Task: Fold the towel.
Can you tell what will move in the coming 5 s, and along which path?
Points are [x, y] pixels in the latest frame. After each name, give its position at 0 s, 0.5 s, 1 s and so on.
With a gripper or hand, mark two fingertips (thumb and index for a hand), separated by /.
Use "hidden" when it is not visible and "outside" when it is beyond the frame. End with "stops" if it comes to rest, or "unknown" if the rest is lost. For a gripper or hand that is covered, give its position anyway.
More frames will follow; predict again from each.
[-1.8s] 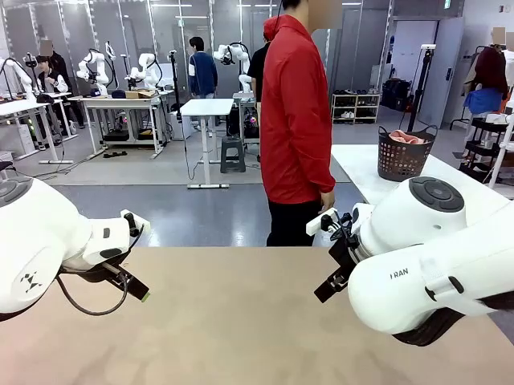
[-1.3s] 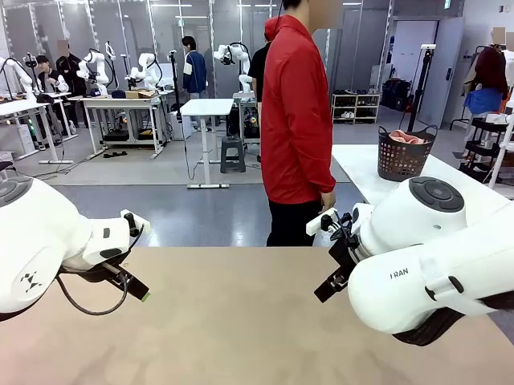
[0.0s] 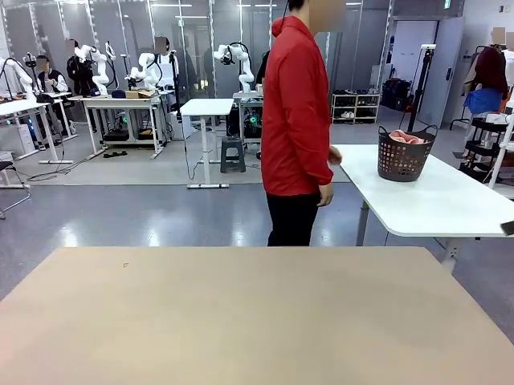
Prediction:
black perforated basket: [405, 155] [405, 155] [397, 157] [386, 170] [379, 223] [380, 239] stops
pink towel: [405, 149] [405, 149] [397, 152] [386, 171] [380, 219] [381, 234] [381, 239] [357, 178] [298, 197] [239, 280] [235, 291]
hand on the left: [328, 203]/[321, 206] [308, 202]/[303, 207] [284, 214]/[279, 219] [243, 226]/[239, 231] [230, 222]/[227, 228] [331, 219]/[345, 218] [383, 225]/[398, 222] [330, 156]/[338, 164] [254, 159]/[256, 174] [199, 228]/[193, 244] [202, 233]/[190, 250]
hand on the right: [341, 157]/[338, 164] [376, 138]/[372, 152] [374, 135]/[371, 151] [372, 141]/[366, 153] [381, 187]/[392, 188] [394, 201]/[404, 202] [397, 204]/[408, 204] [398, 208]/[407, 204] [404, 206]/[413, 204] [400, 189]/[411, 194] [333, 151]/[339, 163]
robot's right gripper: [506, 230]/outside outside stops

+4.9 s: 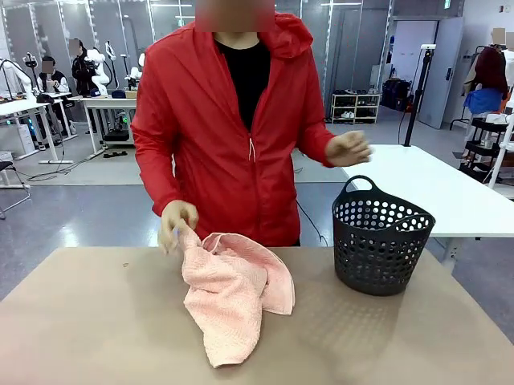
pink towel: [236, 291] [232, 284] [230, 263] [229, 253] [226, 253] [224, 248] [225, 241] [230, 240] [235, 239] stops
hand on the left: [191, 227]/[176, 244] [238, 221]/[231, 233] [241, 163]/[232, 171] [186, 175]/[179, 183] [146, 206]/[146, 214] [134, 191]/[135, 200] [127, 168]/[128, 178] [135, 163]/[135, 175] [147, 162]/[145, 175] stops
hand on the right: [362, 135]/[372, 150] [267, 185]/[266, 195] [264, 203]/[260, 217] [292, 202]/[283, 215] [300, 184]/[292, 195] [310, 174]/[304, 185] [323, 164]/[318, 174] [333, 163]/[329, 173] [344, 165]/[341, 175] [349, 165]/[346, 176] [350, 164]/[345, 174]
robot's left gripper: outside outside outside outside outside outside outside outside outside outside/[11, 142] outside/[14, 147]
robot's right gripper: outside outside outside outside outside outside outside outside [501, 132]/outside [436, 142]/[457, 182] [431, 146]/[451, 186]

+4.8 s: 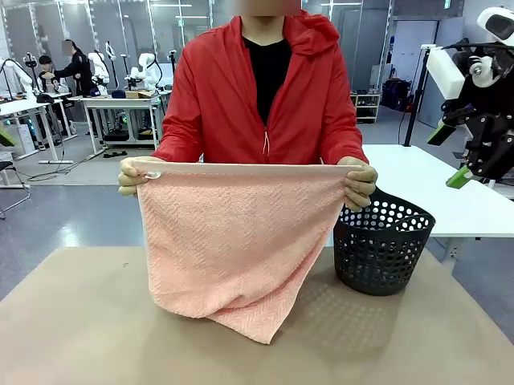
hand on the left: [151, 163]/[149, 178] [149, 163]/[147, 178] [147, 161]/[144, 177] [144, 160]/[141, 175] [142, 158]/[138, 174] [142, 157]/[137, 172] [142, 156]/[138, 171] [141, 155]/[140, 170] [138, 156]/[140, 171] outside outside
hand on the right: [350, 165]/[346, 176] [349, 162]/[344, 172] [348, 161]/[344, 172] [347, 159]/[344, 172] [348, 158]/[344, 172] [350, 156]/[346, 171] [350, 155]/[344, 171] [350, 155]/[343, 170] [352, 155]/[346, 171] outside outside
robot's left gripper: outside/[12, 147] outside/[17, 145] [34, 149]/[63, 109] [117, 155]/[137, 125] [144, 178]/[160, 151] [157, 186]/[168, 159] [165, 179]/[167, 175] [165, 179]/[168, 171] [166, 175]/[167, 174] stops
robot's right gripper: [433, 146]/[452, 186] [426, 145]/[447, 185] [374, 131]/[390, 164] [336, 131]/[347, 160] [325, 148]/[335, 177] [319, 159]/[327, 186] [316, 173]/[318, 181] [316, 174]/[317, 180] stops

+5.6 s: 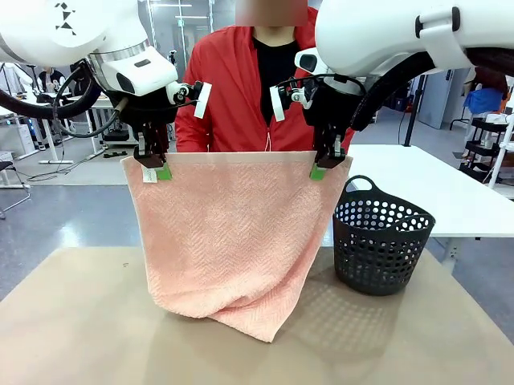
pink towel: [234, 233] [237, 208] [239, 192] [239, 208] [238, 218] [238, 225] stops
hand on the left: outside outside [200, 77]/[205, 88] [171, 118]/[171, 129] [144, 128]/[144, 141] [137, 142]/[138, 157] [135, 151]/[137, 166] [138, 150]/[140, 164] [141, 150]/[143, 162] [144, 148]/[145, 159] [143, 146]/[143, 156]
hand on the right: outside outside [331, 83]/[327, 94] [342, 121]/[337, 133] [341, 128]/[341, 142] [344, 148]/[345, 162] [346, 155]/[340, 166] [344, 152]/[338, 162] [342, 149]/[336, 159] [341, 146]/[333, 154] [340, 143]/[332, 151]
robot's left gripper: [166, 176]/[166, 175] [166, 176]/[166, 175] [166, 176]/[166, 175] [166, 176]/[166, 175] [166, 176]/[166, 175] [166, 176]/[166, 175] [166, 176]/[167, 175] [166, 176]/[167, 175] [158, 178]/[167, 152] [143, 137]/[148, 106] [132, 135]/[136, 98]
robot's right gripper: [315, 177]/[315, 177] [315, 177]/[315, 177] [315, 177]/[315, 177] [315, 177]/[315, 177] [315, 177]/[315, 177] [315, 177]/[315, 177] [315, 176]/[315, 177] [315, 176]/[315, 177] [315, 155]/[321, 180] [327, 109]/[333, 142] [329, 105]/[336, 143]

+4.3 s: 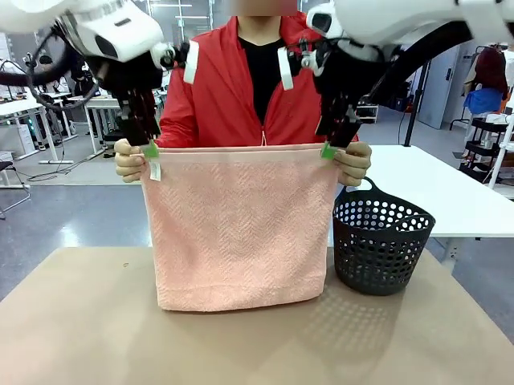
pink towel: [239, 227] [240, 225] [239, 224] [237, 223] [235, 220] [235, 221] [235, 219] [234, 218] [233, 219] [233, 219] [233, 212]
hand on the left: [143, 149]/[145, 161] [145, 146]/[145, 156] [139, 146]/[139, 155] [133, 143]/[134, 154] [130, 138]/[130, 150] [128, 140]/[128, 150] [128, 138]/[128, 148] [131, 148]/[131, 160] [144, 205]/[141, 219] [157, 261]/[152, 279] outside
hand on the right: [341, 148]/[334, 156] [340, 144]/[332, 151] [340, 143]/[332, 151] [343, 141]/[333, 149] [342, 137]/[333, 146] [341, 138]/[332, 146] [341, 136]/[331, 144] [337, 146]/[329, 156] [328, 201]/[325, 215] [319, 255]/[322, 275] outside
robot's left gripper: [152, 156]/[157, 135] [131, 130]/[135, 93] [141, 142]/[146, 106] [163, 151]/[169, 120] [165, 175]/[171, 149] [166, 181]/[171, 164] [168, 174]/[170, 169] stops
robot's right gripper: [321, 136]/[325, 158] [331, 101]/[338, 138] [325, 110]/[332, 146] [310, 122]/[316, 152] [306, 142]/[311, 168] [306, 169]/[306, 169] stops

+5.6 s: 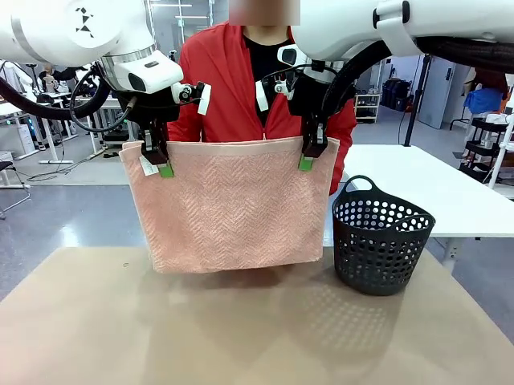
pink towel: [232, 203] [230, 189] [231, 189] [232, 193] [232, 192] [231, 192] [232, 191] [233, 189] [229, 207] [227, 253] [229, 286]
hand on the left: outside [141, 139]/[131, 152] [135, 140]/[125, 155] [125, 146]/[124, 165] [126, 146]/[138, 161] [127, 146]/[138, 160] [130, 147]/[140, 162] [136, 153]/[146, 166] [140, 200]/[140, 212] [156, 252]/[142, 262] [172, 275]/[149, 284]
hand on the right: outside [332, 142]/[334, 155] [332, 139]/[334, 152] [334, 143]/[328, 157] [329, 140]/[322, 150] [329, 139]/[322, 148] [328, 142]/[321, 152] [324, 151]/[317, 162] [310, 177]/[305, 190] [294, 229]/[302, 241] [287, 267]/[307, 277]
robot's left gripper: [168, 173]/[169, 172] [168, 173]/[169, 172] [168, 173]/[169, 172] [169, 173]/[169, 172] [169, 173]/[169, 172] [169, 173]/[169, 172] [164, 177]/[170, 156] [150, 136]/[155, 112] [108, 98]/[101, 78] [48, 108]/[24, 97] [52, 112]/[28, 101]
robot's right gripper: [304, 167]/[304, 168] [304, 167]/[304, 168] [304, 167]/[304, 168] [303, 167]/[304, 168] [303, 166]/[303, 167] [303, 166]/[304, 167] [303, 156]/[305, 169] [309, 107]/[312, 128] [363, 63]/[357, 86] [420, 80]/[400, 96] [417, 83]/[396, 99]

